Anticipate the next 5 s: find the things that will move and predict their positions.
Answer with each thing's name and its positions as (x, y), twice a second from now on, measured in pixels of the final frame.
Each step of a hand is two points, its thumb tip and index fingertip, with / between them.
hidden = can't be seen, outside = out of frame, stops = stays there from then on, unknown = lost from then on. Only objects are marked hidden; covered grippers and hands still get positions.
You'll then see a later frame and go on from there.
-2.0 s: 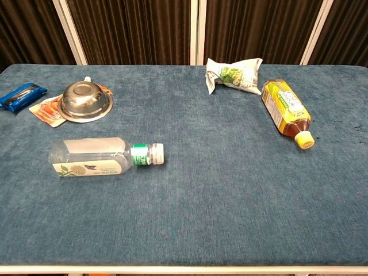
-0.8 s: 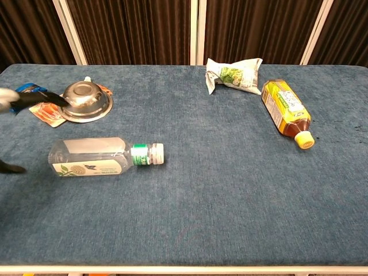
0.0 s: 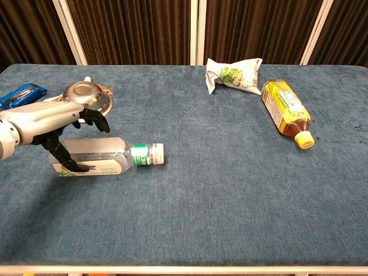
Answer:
clear plastic bottle with green neck label: (100, 156) (107, 151) (153, 104) (186, 74) (185, 71) (185, 71) (183, 69) stops
white bottle cap: (159, 154) (167, 145) (223, 65) (265, 15) (265, 11) (264, 15) (262, 16) (261, 13) (263, 16) (262, 16) (266, 14)
left robot hand: (88, 169)/(108, 131) (98, 163)/(107, 133) (140, 122)/(146, 86) (170, 98)/(176, 56) (171, 95)/(176, 54) (170, 94)/(175, 54) (167, 92)/(173, 52) stops
right robot hand: outside outside outside (319, 23)/(283, 0) (305, 29)/(262, 0) (300, 37)/(256, 0) (299, 40)/(253, 0) (299, 35)/(254, 0) (298, 40)/(253, 0) (298, 51)/(250, 6) (301, 28)/(259, 0)

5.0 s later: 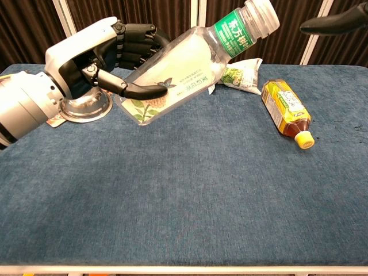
clear plastic bottle with green neck label: (182, 67) (182, 68) (181, 68) (180, 66) (179, 64) (179, 65) (180, 64) (180, 62) (179, 62) (176, 63) (154, 94)
white bottle cap: (266, 14) (265, 16) (265, 16) (265, 12) (266, 10) (265, 11) (267, 10) (269, 7) (268, 6) (272, 3) (297, 7)
left robot hand: (167, 90)/(173, 49) (166, 91)/(173, 49) (165, 89)/(171, 49) (165, 89)/(171, 48) (164, 87)/(170, 47) (163, 87)/(169, 47) (164, 86)/(170, 46) (164, 86)/(170, 45) (163, 85)/(168, 44) (160, 86)/(166, 45) (143, 110)/(148, 77)
right robot hand: (301, 28)/(259, 0) (297, 45)/(253, 0) (300, 42)/(253, 0) (298, 29)/(255, 0) (300, 37)/(255, 0) (300, 37)/(255, 0) (294, 27)/(257, 0) (285, 19)/(258, 0) (277, 18)/(257, 0) (279, 9)/(263, 0) (306, 16)/(288, 0)

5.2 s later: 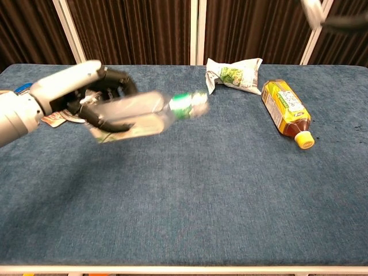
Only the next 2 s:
clear plastic bottle with green neck label: (141, 114) (125, 145) (99, 121) (64, 135) (63, 136)
white bottle cap: (312, 11) (303, 71) (266, 118) (243, 142) (228, 155)
left robot hand: (132, 126)/(137, 98) (113, 156)/(126, 130) (87, 125)/(106, 96) (55, 125)/(70, 89) (10, 103)/(25, 54)
right robot hand: (322, 24)/(302, 0) (312, 82)/(292, 61) (274, 125)/(257, 109) (259, 141)/(242, 120) (287, 117)/(257, 75)

